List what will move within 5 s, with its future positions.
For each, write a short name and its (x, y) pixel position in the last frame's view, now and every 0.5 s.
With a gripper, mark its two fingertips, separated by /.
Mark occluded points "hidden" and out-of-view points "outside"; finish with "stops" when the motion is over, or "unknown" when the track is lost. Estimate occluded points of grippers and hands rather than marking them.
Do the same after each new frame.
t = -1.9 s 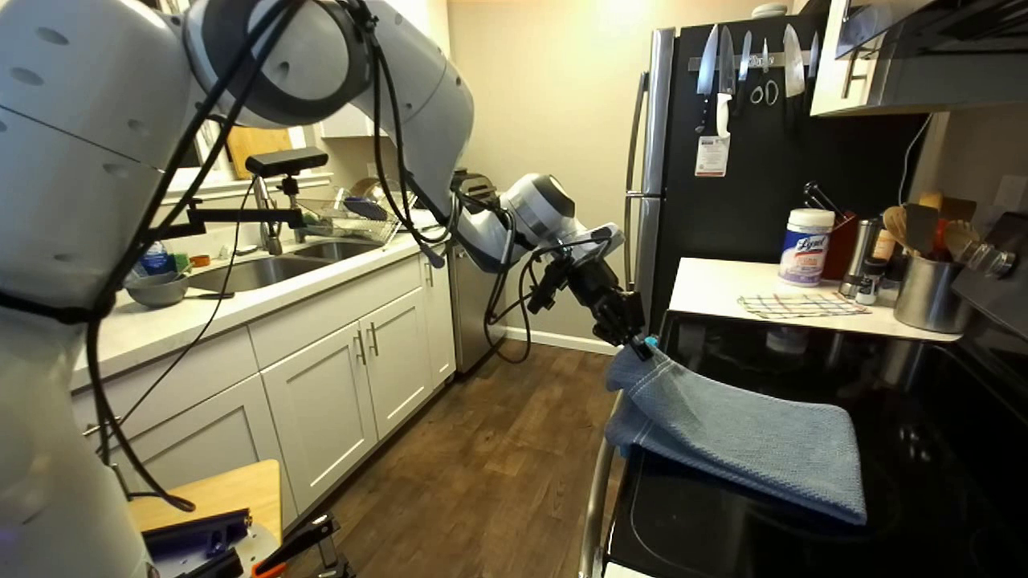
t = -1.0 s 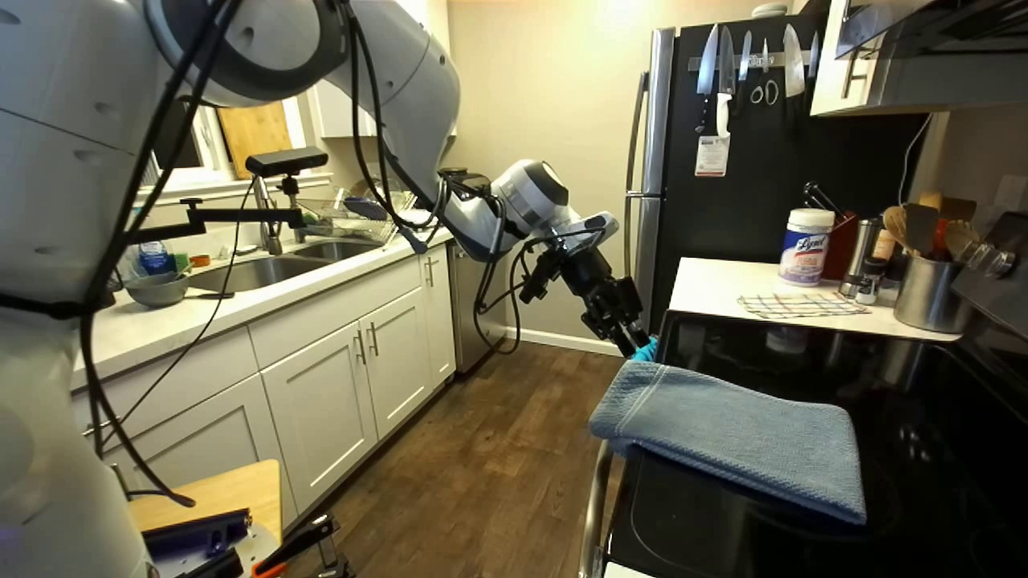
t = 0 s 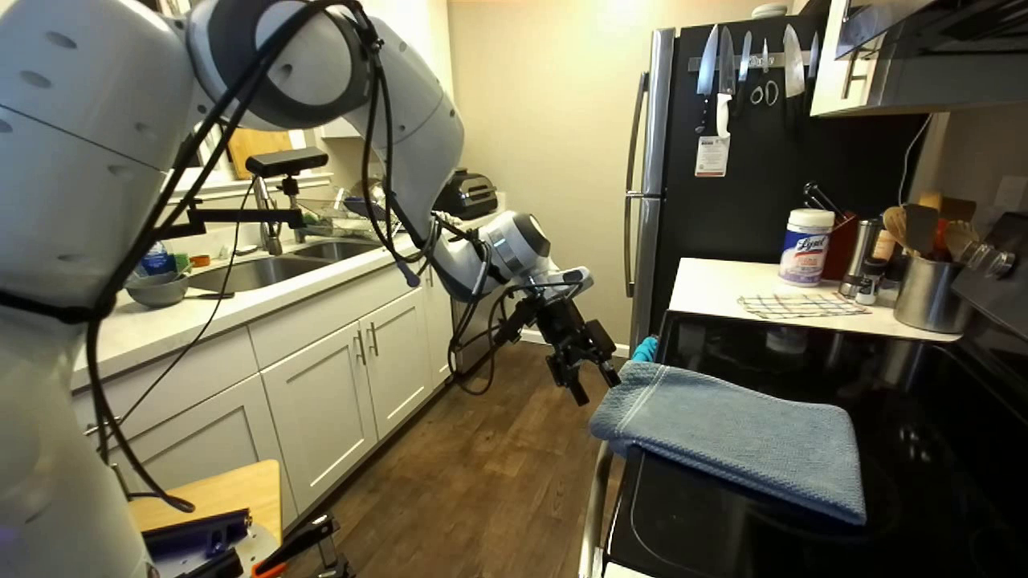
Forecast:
gripper: (616, 385)/(588, 402) (614, 404)/(586, 424) (622, 407)/(594, 430) (628, 412)/(601, 434) (627, 416)/(600, 437) (640, 414)/(613, 436) (643, 417)/(616, 440) (636, 420)/(609, 442) (638, 421)/(611, 443) (646, 416)/(619, 440) (648, 401)/(621, 425)

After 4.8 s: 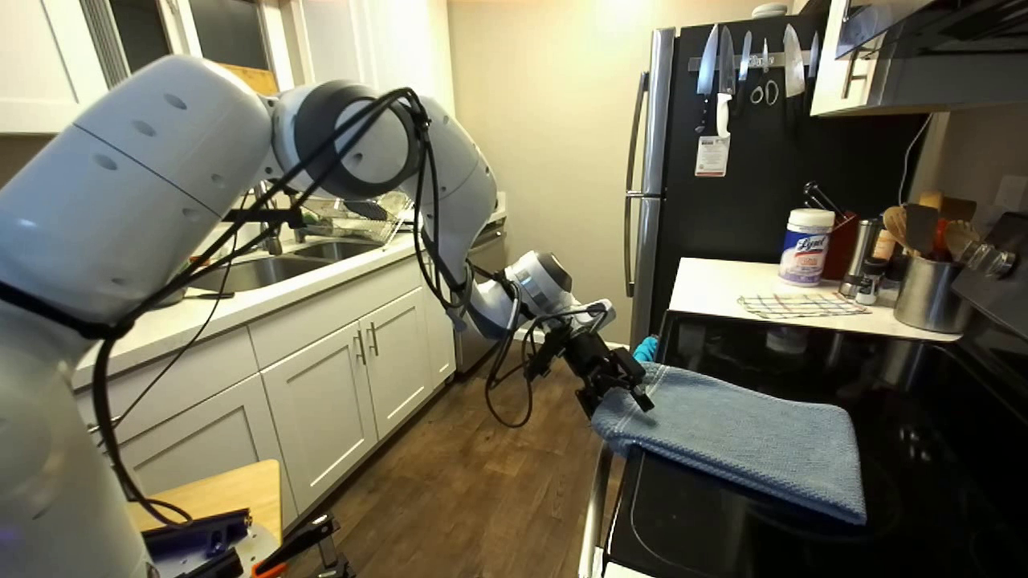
gripper: (649, 410)/(622, 434) (646, 385)/(620, 410) (647, 375)/(621, 399) (634, 392)/(607, 415) (632, 413)/(605, 435) (640, 420)/(612, 442) (649, 422)/(620, 445) (649, 415)/(621, 439) (654, 399)/(627, 424) (659, 390)/(632, 418) (680, 355)/(656, 391)

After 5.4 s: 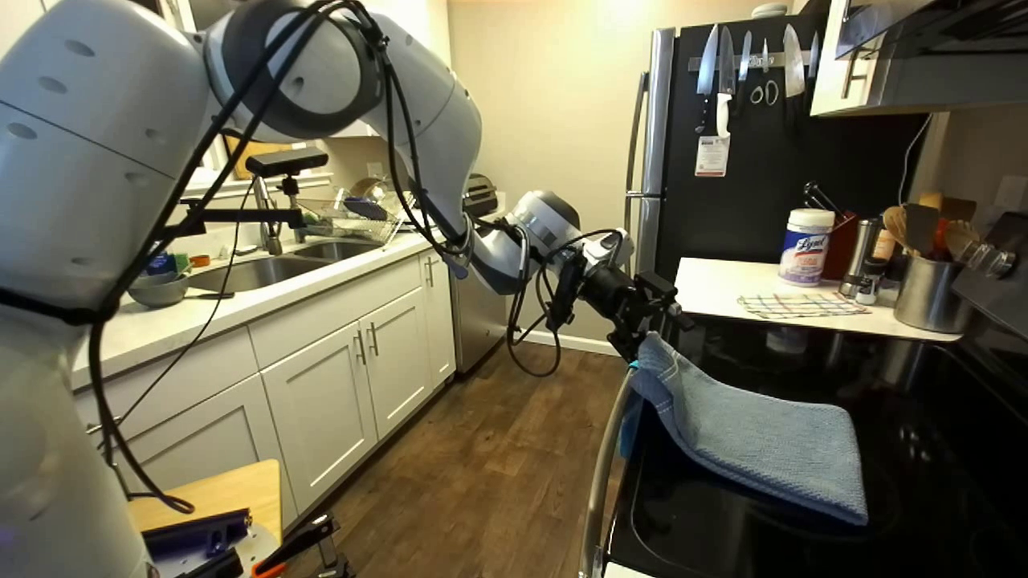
blue-grey textured towel: (757, 429) (761, 430) (763, 429) (747, 411) (723, 380) (716, 374) (721, 387) (751, 376) (803, 344) (786, 358) (753, 470)
gripper: (690, 329)/(667, 368) (687, 344)/(672, 369) (679, 359)/(676, 364) (687, 337)/(685, 340) (721, 247)/(719, 251) (735, 212)/(733, 217) (732, 251)/(729, 253) (770, 239)/(767, 240) (821, 194)/(818, 196) (782, 219)/(779, 221) (714, 280)/(707, 285)

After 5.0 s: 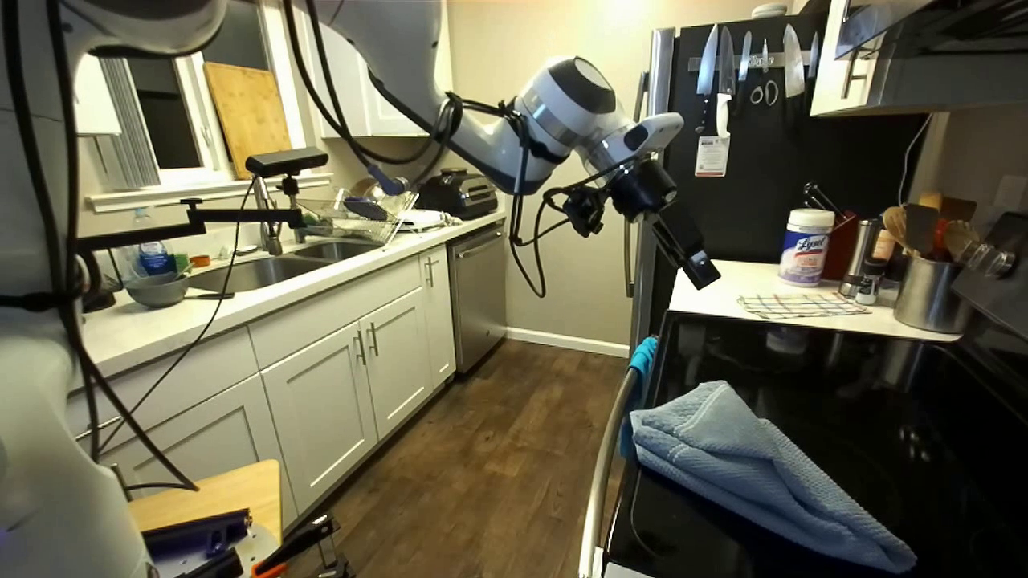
gripper: (714, 280)/(707, 285) (687, 297)/(671, 305) (653, 354)/(631, 360) (650, 373)/(622, 381) (663, 394)/(634, 405) (668, 405)/(639, 418) (683, 403)/(654, 419) (693, 404)/(663, 422) (713, 380)/(683, 405) (739, 297)/(713, 338) (724, 297)/(700, 336)

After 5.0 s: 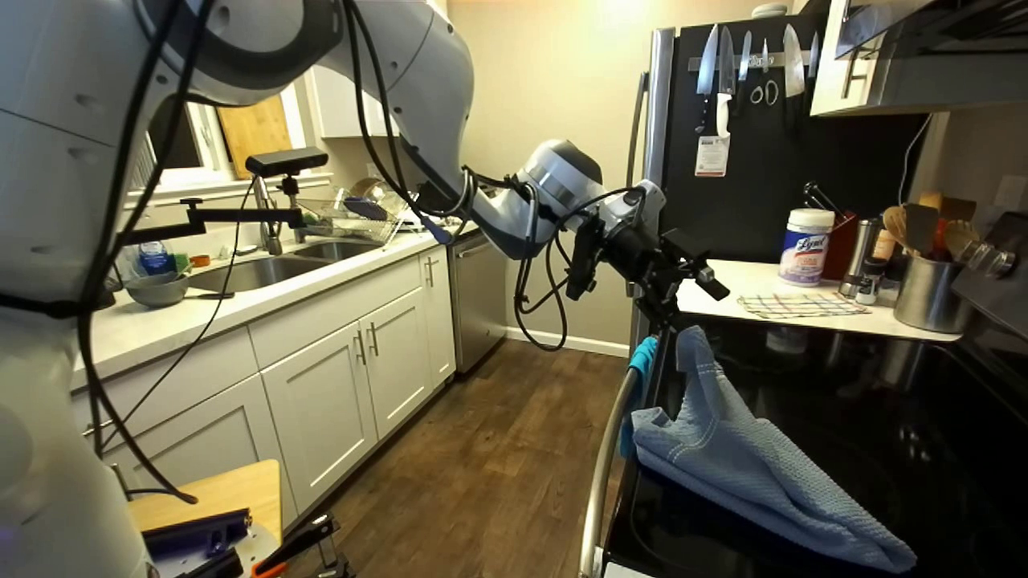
gripper: (724, 297)/(700, 336) (715, 298)/(691, 337) (682, 329)/(657, 359) (661, 367)/(633, 390) (647, 405)/(613, 425) (655, 406)/(619, 429) (654, 414)/(618, 437) (668, 411)/(634, 437) (674, 406)/(641, 436) (666, 412)/(634, 442) (666, 403)/(635, 434)

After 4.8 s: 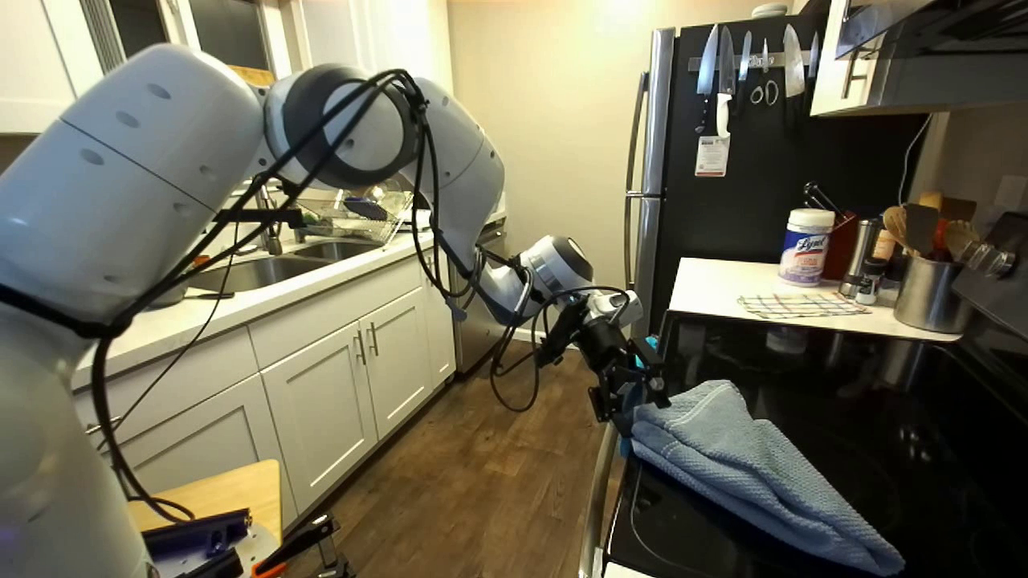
gripper: (665, 407)/(633, 438) (666, 397)/(636, 427) (670, 392)/(639, 422) (673, 394)/(643, 423) (674, 398)/(643, 428) (679, 398)/(648, 428) (684, 393)/(659, 425) (680, 386)/(659, 416) (684, 369)/(666, 398) (674, 374)/(654, 397) (666, 388)/(642, 406)

